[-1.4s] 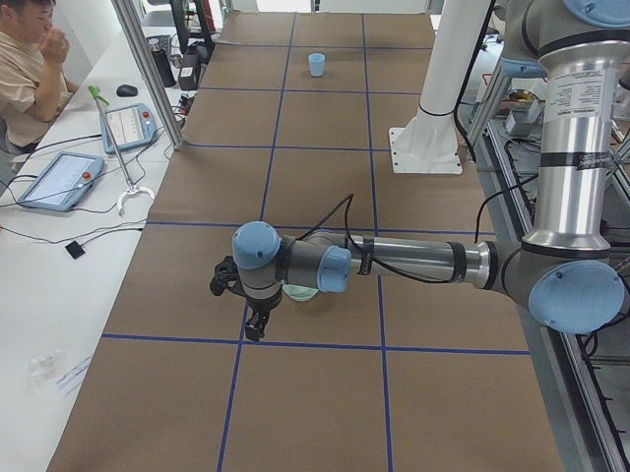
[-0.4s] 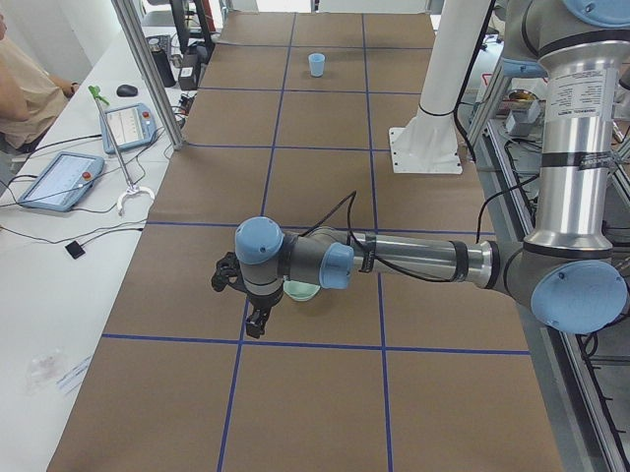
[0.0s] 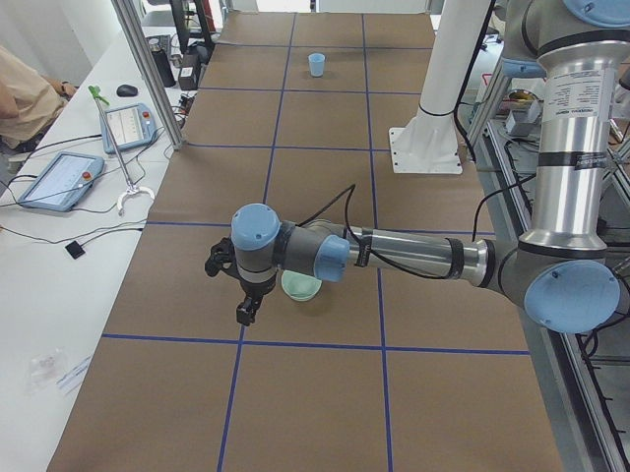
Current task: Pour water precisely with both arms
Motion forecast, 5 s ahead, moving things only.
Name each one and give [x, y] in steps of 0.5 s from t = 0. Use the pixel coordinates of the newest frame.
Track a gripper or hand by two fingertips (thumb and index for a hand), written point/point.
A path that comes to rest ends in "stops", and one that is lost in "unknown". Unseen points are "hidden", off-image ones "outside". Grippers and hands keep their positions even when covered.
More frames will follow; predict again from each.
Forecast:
light green bowl: [301, 285] [301, 285] [301, 285] [301, 285] [301, 285] [300, 285] [300, 270] [299, 234] [297, 186] [296, 150] [305, 144]
robot's left gripper: [252, 321]/[269, 290] [227, 305]/[250, 278] [226, 307]/[248, 281] [258, 301]/[271, 274] [280, 309]/[291, 283] [291, 308]/[299, 289] [295, 290]/[295, 290] [284, 243]/[284, 242] [287, 186]/[287, 185] [295, 157]/[295, 156] [303, 152]/[303, 152]

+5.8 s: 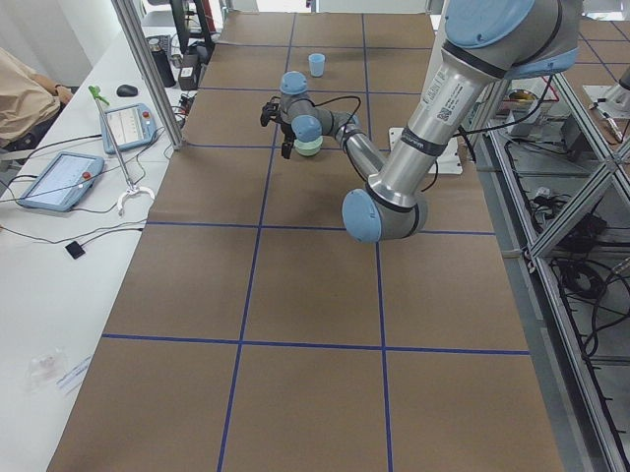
robot's left gripper: [288, 158]/[294, 140] [257, 199]/[273, 182] [215, 269]/[241, 249] [216, 342]/[241, 312] [224, 349]/[247, 317] [228, 352]/[251, 319] [239, 352]/[262, 319] [243, 352]/[265, 319] stops
robot's right gripper: [307, 10]/[305, 1] [306, 12]/[307, 5] [311, 21]/[313, 14] [315, 37]/[320, 28] [320, 55]/[327, 45] [319, 63]/[327, 52] [315, 68]/[324, 59] [312, 73]/[320, 64] [310, 72]/[319, 62] [307, 68]/[315, 60] [304, 63]/[311, 56]

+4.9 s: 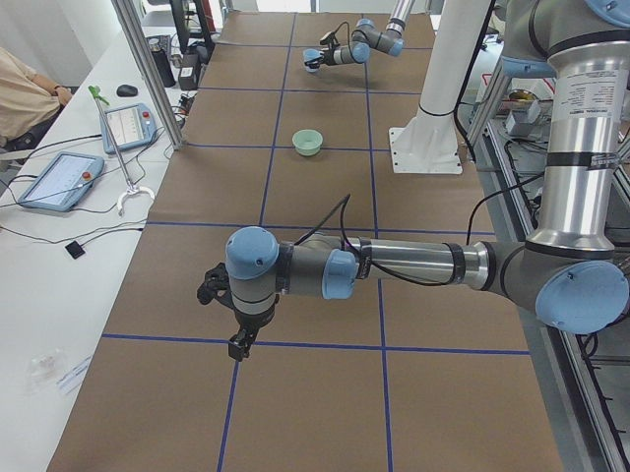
light blue cup: [311, 61] [306, 69] [301, 76] [296, 84] [303, 95] [312, 107] [317, 115] stops
robot's left gripper: [245, 354]/[266, 321] [260, 351]/[274, 315] [267, 344]/[279, 308] [267, 343]/[279, 307] [267, 344]/[279, 307] [268, 345]/[280, 308] [269, 347]/[281, 310] [270, 348]/[281, 311] [273, 351]/[283, 314] stops
robot's right gripper: [305, 64]/[312, 57] [296, 60]/[303, 52] [290, 73]/[295, 64] [292, 91]/[293, 80] [310, 114]/[302, 104] [321, 124]/[310, 116] [323, 126]/[311, 119] stops

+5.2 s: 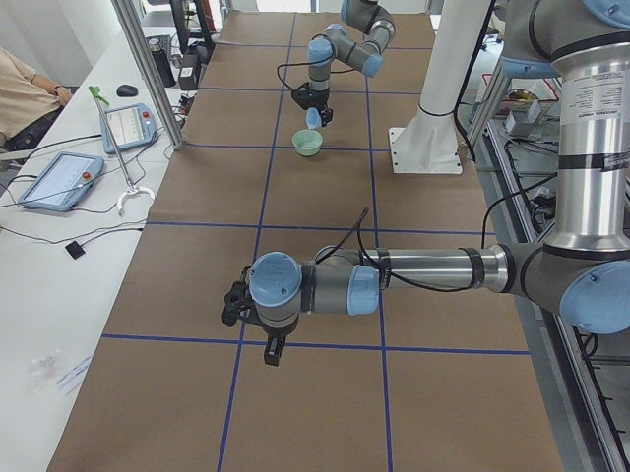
light blue cup: [314, 118] [315, 115] [318, 113] [320, 112] [320, 111] [321, 110] [319, 105] [316, 99] [314, 92] [310, 80] [306, 68]
hand on the left: outside [1, 47]/[3, 40] [2, 48]/[5, 39] [6, 48]/[11, 39] [14, 46]/[20, 40] [22, 44]/[28, 41] stops
robot's right gripper: [324, 128]/[315, 118] [325, 125]/[316, 115] [326, 123]/[316, 112] [326, 122]/[317, 110] [327, 120]/[318, 106] [326, 120]/[317, 106] [327, 118]/[317, 104] [326, 110]/[317, 98] [323, 96]/[314, 86] [311, 84]/[307, 74] [301, 72]/[303, 63]

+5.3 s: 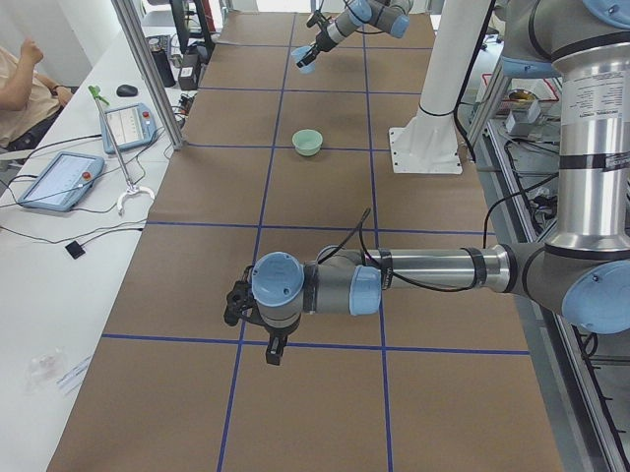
robot's left gripper: [277, 353]/[288, 316] [276, 352]/[286, 315] [274, 350]/[284, 313] [273, 349]/[284, 312] [271, 347]/[282, 310] [270, 347]/[281, 310] [269, 346]/[281, 309] [267, 344]/[279, 308] [264, 341]/[276, 305] [250, 326]/[263, 290] [227, 284]/[244, 254]
robot's right gripper: [299, 67]/[304, 59] [303, 63]/[309, 55] [305, 67]/[311, 59] [306, 70]/[312, 61] [305, 70]/[312, 62] [303, 69]/[310, 61] [299, 66]/[309, 56] [293, 56]/[303, 46] [287, 50]/[295, 37] [285, 32]/[287, 18] [293, 5]/outside

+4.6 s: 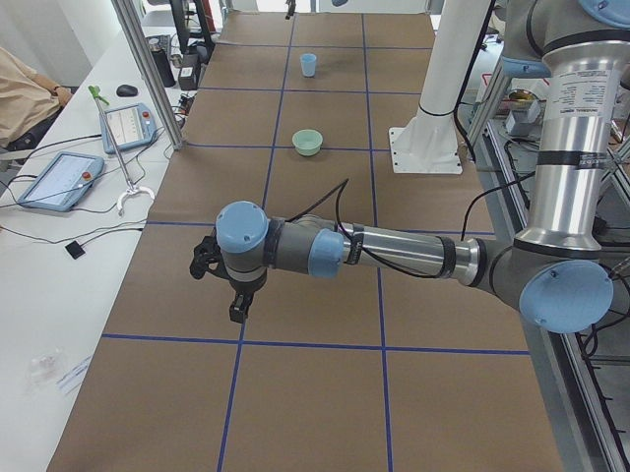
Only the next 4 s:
robot's left gripper: [244, 316]/[258, 282] [223, 270]/[241, 241] [229, 223]/[247, 199] [261, 181]/[271, 158] [293, 158]/[296, 138] [317, 149]/[316, 133] [311, 151]/[311, 138] [307, 157]/[307, 148] [308, 152]/[308, 151]
robot's right gripper: [287, 23]/[287, 9] outside outside outside stops

